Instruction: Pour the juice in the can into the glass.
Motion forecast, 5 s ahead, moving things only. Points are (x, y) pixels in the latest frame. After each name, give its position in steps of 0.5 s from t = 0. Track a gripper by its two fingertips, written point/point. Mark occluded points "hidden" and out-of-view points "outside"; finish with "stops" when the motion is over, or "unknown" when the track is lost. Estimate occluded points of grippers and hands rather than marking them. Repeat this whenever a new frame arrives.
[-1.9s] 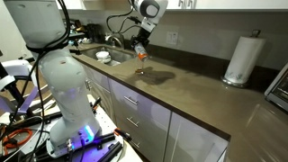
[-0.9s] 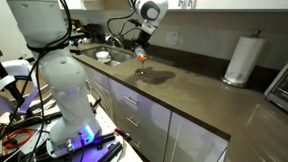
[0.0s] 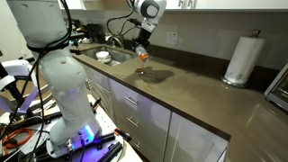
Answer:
white and orange juice can: (142, 53) (142, 51) (143, 51) (143, 50) (144, 49) (145, 47) (145, 47) (146, 46) (146, 45) stops
gripper: (133, 52)/(138, 53) (134, 52)/(139, 53) (134, 52)/(139, 52) (134, 51)/(140, 52) (136, 50)/(141, 51) (136, 49)/(141, 50) (136, 49)/(142, 50) (137, 49)/(143, 50) (138, 48)/(143, 49) (137, 47)/(143, 48) (137, 46)/(142, 47)

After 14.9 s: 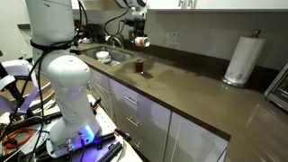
white and orange juice can: (142, 42) (141, 44) (138, 43) (135, 43) (136, 45) (140, 48) (145, 52) (147, 54) (148, 52) (150, 52) (154, 55)
gripper: (134, 47)/(140, 48) (133, 48)/(139, 49) (129, 47)/(135, 48) (127, 47)/(133, 48) (128, 47)/(134, 47) (133, 51)/(139, 49) (137, 53)/(142, 50) (138, 53)/(143, 48) (134, 47)/(139, 42) (137, 47)/(142, 42) (143, 51)/(147, 47)

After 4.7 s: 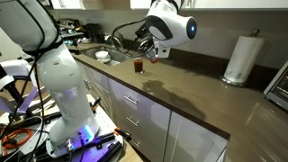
white and orange juice can: (151, 53) (155, 55) (158, 58) (158, 62) (158, 67) (158, 71) (157, 74) (157, 74) stops
gripper: (139, 49)/(144, 44) (144, 52)/(148, 47) (146, 53)/(151, 49) (149, 58)/(154, 54) (151, 59)/(155, 56) (151, 64)/(156, 61) (151, 65)/(156, 63) (152, 65)/(156, 63) (153, 64)/(157, 63) stops

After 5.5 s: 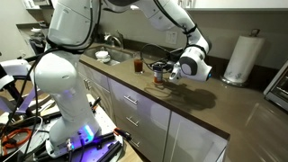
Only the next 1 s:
gripper: (151, 66)/(159, 63) (147, 62)/(156, 60) (143, 61)/(153, 58)

